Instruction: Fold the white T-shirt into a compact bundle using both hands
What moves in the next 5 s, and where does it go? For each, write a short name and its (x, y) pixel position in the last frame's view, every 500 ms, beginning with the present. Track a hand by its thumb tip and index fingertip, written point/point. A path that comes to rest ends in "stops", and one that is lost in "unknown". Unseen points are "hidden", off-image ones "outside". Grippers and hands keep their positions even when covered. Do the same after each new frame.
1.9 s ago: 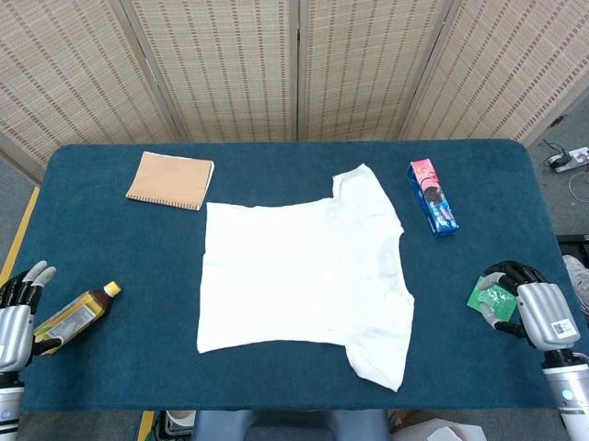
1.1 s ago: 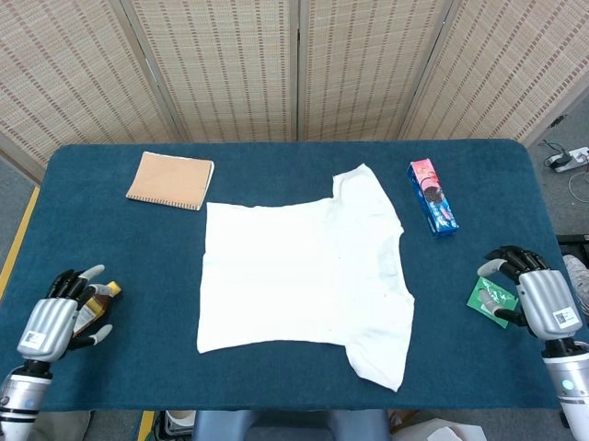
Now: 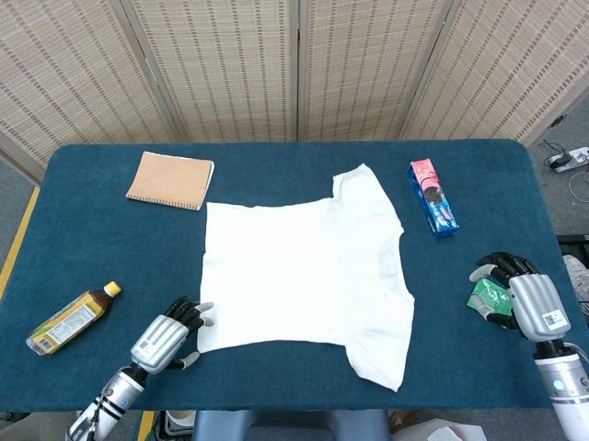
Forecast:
left robot hand: (199, 354)/(213, 323) (204, 355)/(221, 324) (206, 355)/(223, 324) (209, 352)/(224, 321) (210, 343)/(220, 322) (213, 335)/(217, 326) (213, 333)/(216, 326) (210, 334)/(214, 327) stops
right robot hand: (473, 296)/(470, 278) (477, 296)/(474, 278) (479, 296)/(477, 279) (482, 297)/(480, 280) (483, 295)/(480, 280) (483, 295)/(480, 279) (444, 317)/(438, 298) (416, 332)/(407, 312) (408, 337)/(399, 318) stops

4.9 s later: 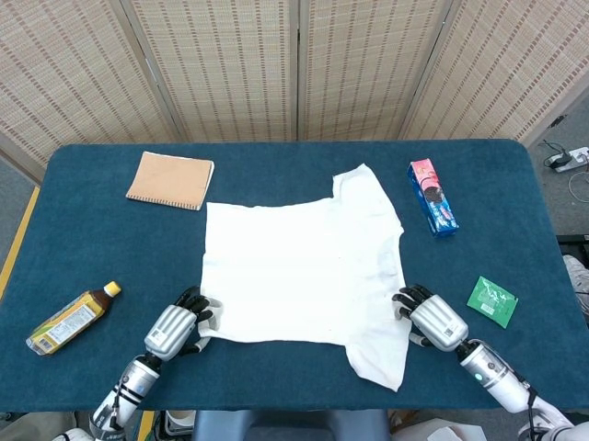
white T-shirt: (313, 275) (312, 274) (311, 273) (309, 273) (297, 289) (292, 321) (291, 334) (295, 319) (292, 311) (290, 307) (289, 303)
left robot hand: (209, 337)/(213, 329) (208, 335)/(213, 327) (204, 333)/(209, 324) (193, 333)/(197, 323) (171, 348)/(175, 338) (155, 383)/(160, 372) (150, 403)/(156, 392) (156, 372)/(160, 362) (168, 334)/(171, 325) (173, 311)/(177, 303) (176, 293)/(179, 285)
right robot hand: (407, 334)/(398, 318) (403, 332)/(394, 320) (399, 330)/(392, 322) (397, 336)/(390, 328) (394, 356)/(387, 346) (405, 390)/(398, 383) (413, 404)/(407, 395) (411, 373)/(405, 365) (404, 343)/(398, 333) (397, 326)/(391, 316) (390, 313)/(385, 303)

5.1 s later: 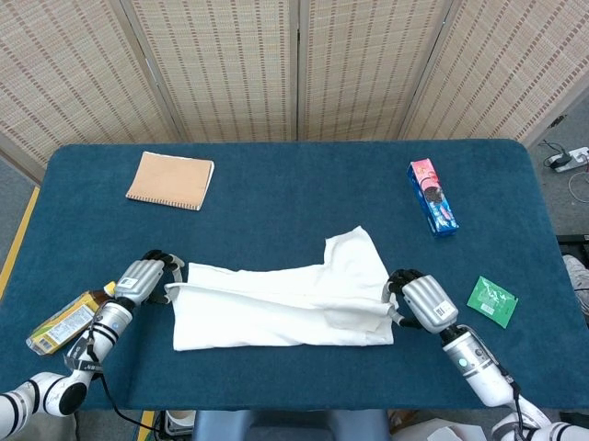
left robot hand: (176, 290)/(179, 282) (179, 281)/(182, 273) (182, 276)/(187, 267) (183, 273)/(189, 264) (185, 274)/(190, 262) (183, 276)/(188, 246) (178, 273)/(181, 232) (167, 272)/(167, 228) (155, 284)/(154, 238) (152, 294)/(150, 247) (149, 295)/(146, 246)
right robot hand: (389, 311)/(385, 300) (386, 301)/(381, 291) (385, 297)/(380, 287) (385, 295)/(381, 285) (386, 293)/(382, 283) (387, 287)/(383, 276) (387, 286)/(378, 262) (382, 295)/(368, 250) (381, 313)/(375, 293) (374, 320)/(371, 306) (375, 308)/(372, 301)

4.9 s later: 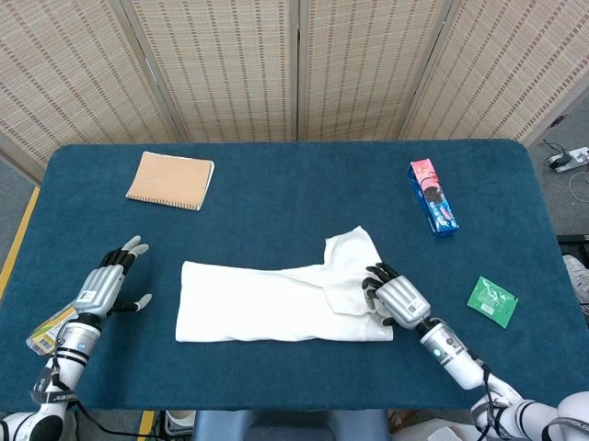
left robot hand: (151, 295)/(148, 246) (141, 294)/(136, 246) (133, 294)/(126, 245) (129, 293)/(125, 244) (134, 296)/(141, 253) (138, 300)/(153, 263) (150, 303)/(171, 270) (169, 304)/(193, 274) (177, 304)/(203, 277) (180, 304)/(205, 278) (183, 305)/(206, 282)
right robot hand: (375, 315)/(372, 308) (378, 281)/(375, 273) (380, 252)/(377, 243) (372, 240)/(370, 193) (390, 251)/(382, 203) (405, 272)/(393, 233) (410, 282)/(398, 249) (415, 282)/(404, 251) (419, 282)/(410, 252) (421, 282)/(413, 253) (423, 280)/(416, 254)

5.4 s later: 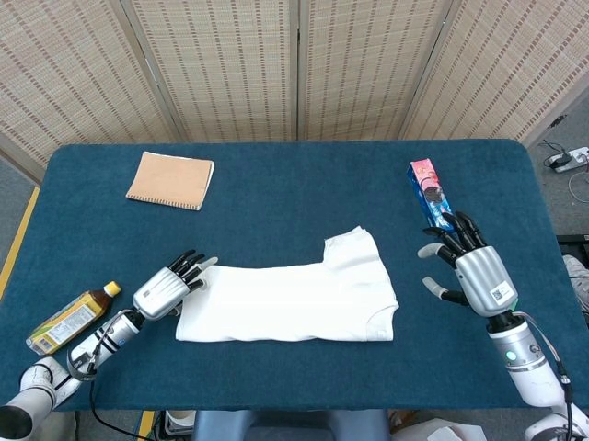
white T-shirt: (294, 297) (295, 297) (295, 297) (294, 296) (286, 295) (282, 295) (300, 295) (309, 295) (315, 294) (319, 293) (322, 293)
left robot hand: (185, 305)/(205, 286) (190, 303)/(203, 292) (193, 300)/(204, 293) (185, 296)/(196, 287) (171, 292)/(181, 283) (177, 290)/(187, 281) (229, 291)/(239, 282) (269, 295)/(279, 285) (294, 298)/(305, 287) (317, 303)/(328, 291) (329, 305)/(341, 293)
right robot hand: (424, 279)/(419, 255) (428, 278)/(424, 257) (431, 278)/(429, 258) (432, 276)/(431, 258) (429, 275)/(428, 257) (432, 275)/(431, 257) (443, 274)/(442, 255) (449, 274)/(450, 256) (456, 273)/(457, 256) (466, 272)/(468, 254) (475, 271)/(478, 254)

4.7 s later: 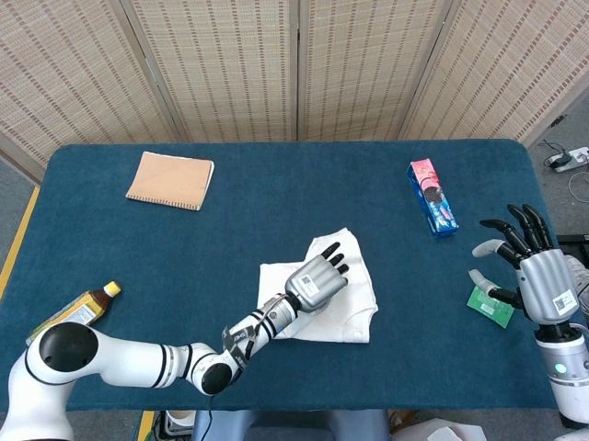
left robot hand: (328, 305)/(339, 293) (330, 304)/(342, 293) (334, 305)/(345, 293) (336, 302)/(355, 265) (320, 288)/(350, 235) (237, 275)/(251, 219) (167, 286)/(173, 228) (154, 301)/(162, 249) (145, 311)/(154, 261) (143, 317)/(150, 266) (140, 319)/(146, 268)
right robot hand: (471, 271)/(474, 254) (477, 270)/(481, 254) (480, 270)/(484, 254) (481, 270)/(485, 254) (477, 271)/(481, 255) (441, 288)/(441, 273) (395, 304)/(391, 291) (370, 302)/(360, 296) (343, 315)/(331, 308) (338, 315)/(327, 309) (349, 292)/(340, 284)

